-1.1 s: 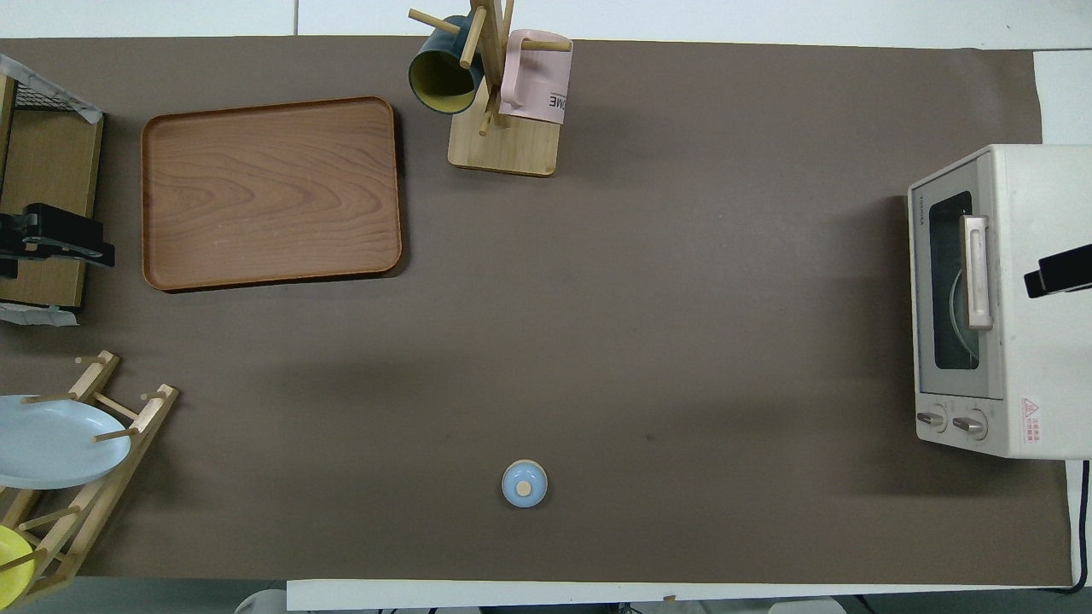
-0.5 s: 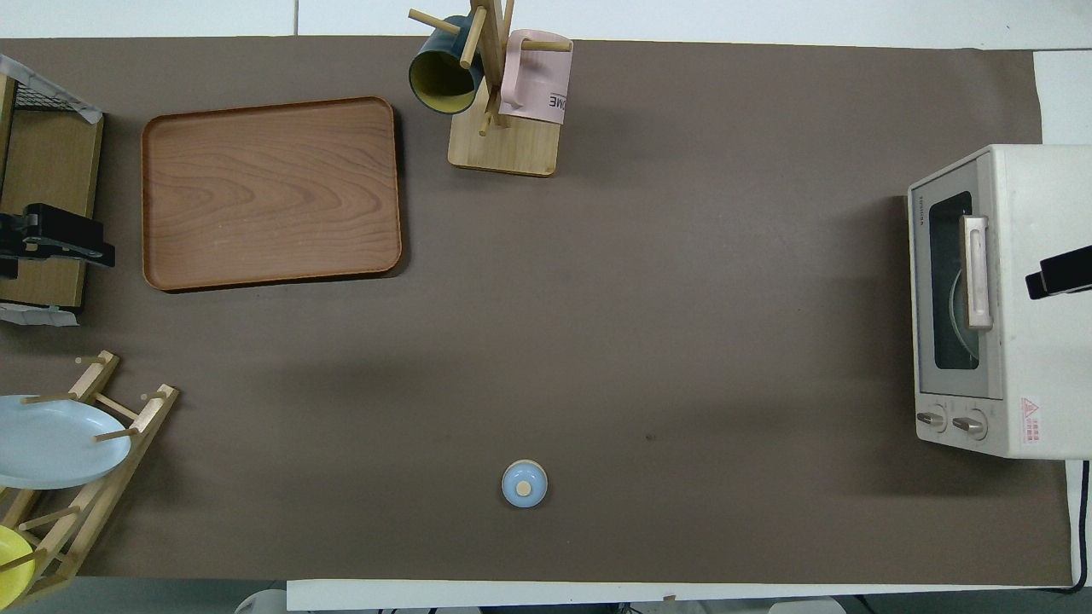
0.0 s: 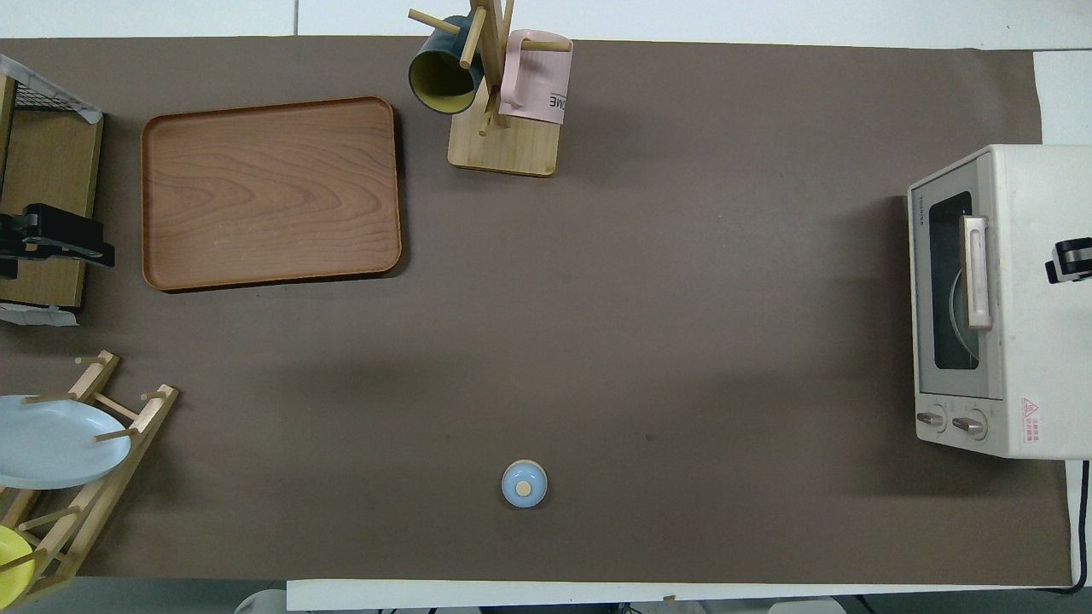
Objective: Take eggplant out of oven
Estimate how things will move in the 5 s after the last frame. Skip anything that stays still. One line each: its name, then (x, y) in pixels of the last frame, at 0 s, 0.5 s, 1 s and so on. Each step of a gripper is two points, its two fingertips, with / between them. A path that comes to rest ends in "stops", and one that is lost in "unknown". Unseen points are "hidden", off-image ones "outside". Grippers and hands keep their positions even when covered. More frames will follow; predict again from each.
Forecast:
toaster oven door: (955, 278) (955, 278) (954, 278) (920, 280) (872, 286) (860, 290) stops
pale green plate: (954, 310) (954, 310) (954, 310) hidden (954, 310) (954, 310) hidden hidden hidden (747, 292) (564, 308)
dark purple eggplant: hidden hidden hidden hidden hidden (986, 273) hidden hidden hidden (795, 266) (608, 292)
robot's right gripper: (1077, 270)/(1055, 272) (1006, 280)/(1005, 280) (989, 290)/(989, 290) (909, 289)/(908, 289) (803, 279)/(802, 279) (814, 248)/(785, 250) (902, 281)/(861, 280) (897, 291)/(866, 292) (865, 291)/(863, 292) (681, 294)/(679, 294) (483, 314)/(482, 314)

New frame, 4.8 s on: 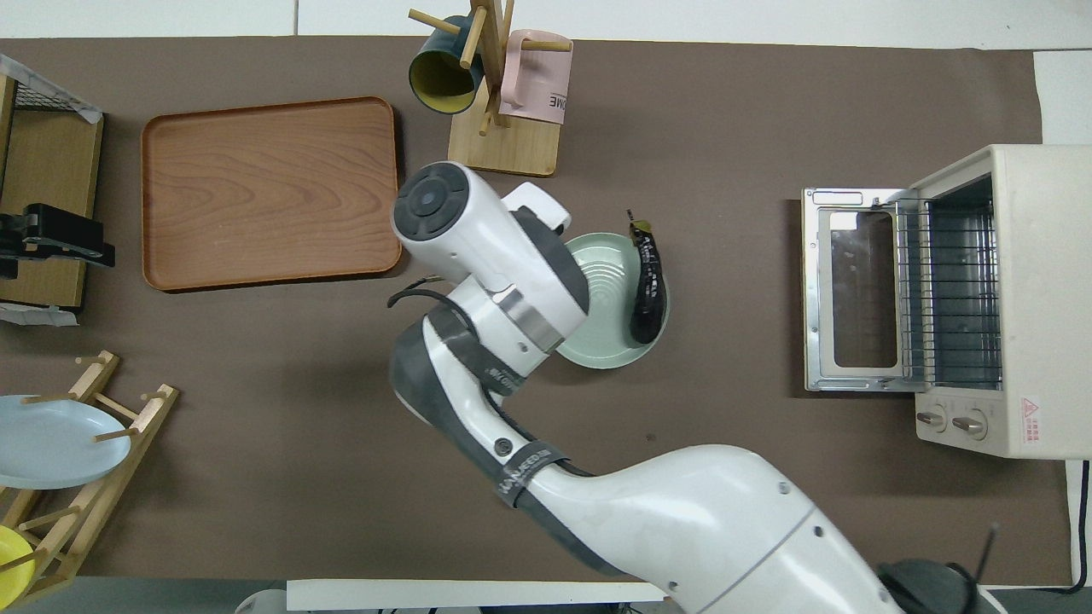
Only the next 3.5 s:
toaster oven door: (860, 290) (860, 290) (860, 290) (860, 290) (860, 290) (860, 290) (871, 287) (949, 279)
pale green plate: (602, 300) (510, 318) stops
dark purple eggplant: (647, 283) (552, 305) hidden (549, 307) (549, 311) (528, 294) (330, 220) (278, 196)
robot's left gripper: (103, 255)/(12, 266) (111, 292)/(18, 303) (266, 337)/(185, 339) (528, 316)/(465, 330) (561, 310)/(513, 323) (535, 294)/(512, 303) (320, 214)/(296, 217) (281, 198)/(234, 193)
robot's right gripper: (544, 304)/(543, 304) (451, 319)/(446, 318) (536, 233)/(494, 226) (712, 262)/(707, 262) (779, 286)/(778, 286) (796, 290)/(795, 290) (838, 283)/(837, 284) (999, 285)/(977, 287)

